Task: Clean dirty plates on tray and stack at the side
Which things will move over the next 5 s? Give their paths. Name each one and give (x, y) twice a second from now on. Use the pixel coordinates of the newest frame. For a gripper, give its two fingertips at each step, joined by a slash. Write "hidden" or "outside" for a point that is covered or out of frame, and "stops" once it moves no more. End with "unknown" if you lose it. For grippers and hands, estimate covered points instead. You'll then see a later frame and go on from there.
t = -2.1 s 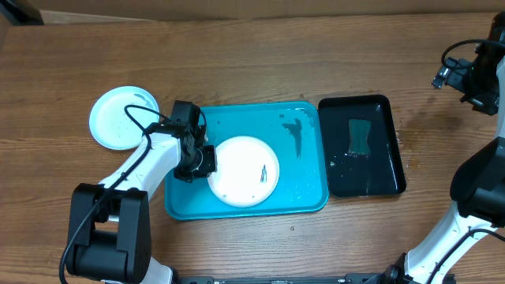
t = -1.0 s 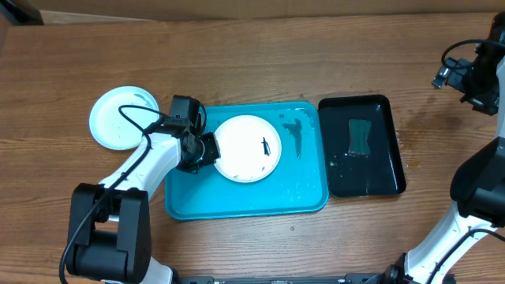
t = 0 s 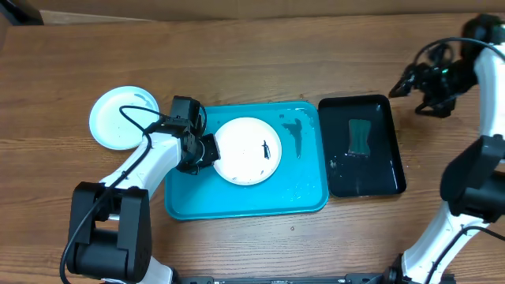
robot's right gripper: (385, 100)/(410, 114) (355, 115)/(384, 118) (352, 122)/(379, 125) (354, 136)/(365, 137) (356, 137)/(363, 138) (353, 138)/(364, 139) (361, 136)/(361, 136) (366, 139)/(367, 139) (367, 138)/(367, 138) (362, 135)/(362, 135) (364, 128)/(364, 128)

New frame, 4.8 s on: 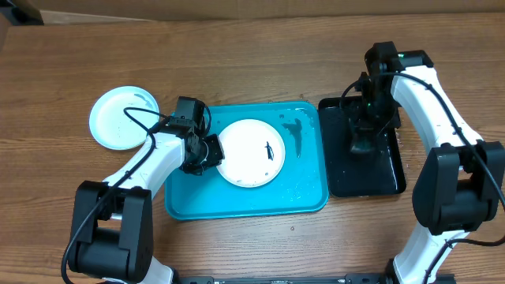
white plate: (250, 153) (255, 151) (260, 153) stops
green sponge: (363, 140) (353, 115) (279, 131) (283, 148) (282, 154) (273, 161) (263, 156) (325, 141) (368, 138) (366, 141) (365, 143)
robot's left gripper: (214, 162)/(219, 159) (221, 162)/(221, 162) (226, 162)/(226, 162) stops
robot's right gripper: (362, 136)/(362, 136) (350, 111)/(350, 111) (277, 130)/(277, 130) (285, 145)/(285, 145) (282, 150)/(282, 150) (280, 152)/(280, 152) (249, 160)/(249, 160) (310, 129)/(310, 129) (367, 135)/(367, 135) (356, 126)/(386, 127) (418, 96)/(455, 112)

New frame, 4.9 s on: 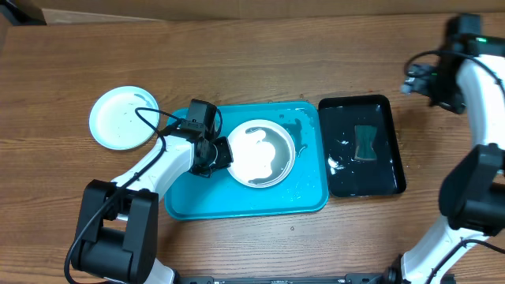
white plate: (260, 153) (261, 155) (256, 128) (294, 106) (340, 134) (353, 120) (367, 106) (374, 97) (357, 111) (265, 94) (141, 92)
robot's left gripper: (221, 164)/(229, 162) (227, 165)/(227, 165) (221, 134)/(222, 134) (258, 108)/(258, 108) (304, 125)/(304, 125) (335, 110)/(335, 110) (359, 88)/(359, 88) (354, 88)/(354, 88) (323, 106)/(323, 106) (240, 83)/(240, 83) (96, 122)/(96, 121)
robot's right gripper: (405, 94)/(442, 107) (430, 96)/(467, 116) stops

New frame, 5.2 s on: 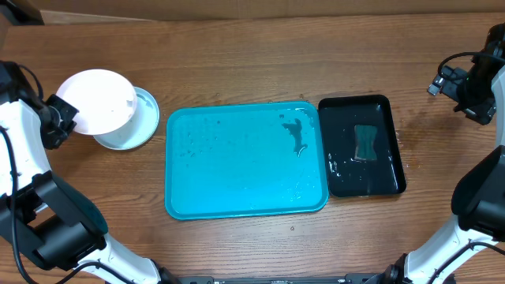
white plate: (96, 102) (114, 105) (117, 110) (121, 115) stops
robot's left gripper: (73, 128)/(73, 128) (90, 128)/(90, 128) (107, 128)/(127, 105) (160, 112)/(184, 94) (170, 112)/(195, 94) stops
robot's right gripper: (430, 95)/(467, 115) (430, 95)/(467, 115) (430, 95)/(467, 115) (430, 95)/(467, 115) (430, 95)/(467, 115) (430, 75)/(471, 94) (448, 123)/outside (422, 157)/(484, 150) (385, 158)/(436, 145) (364, 161)/(406, 150) (359, 166)/(401, 156)

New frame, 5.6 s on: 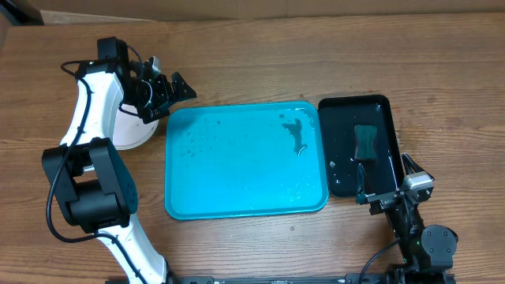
robot's left gripper: (170, 112)/(195, 94) (154, 107)/(184, 93) (102, 80)/(148, 68) (83, 153)/(137, 139) (87, 161)/(139, 150) (93, 159)/(141, 152) (121, 160)/(162, 154) (135, 170)/(176, 164) (138, 168)/(180, 166) stops

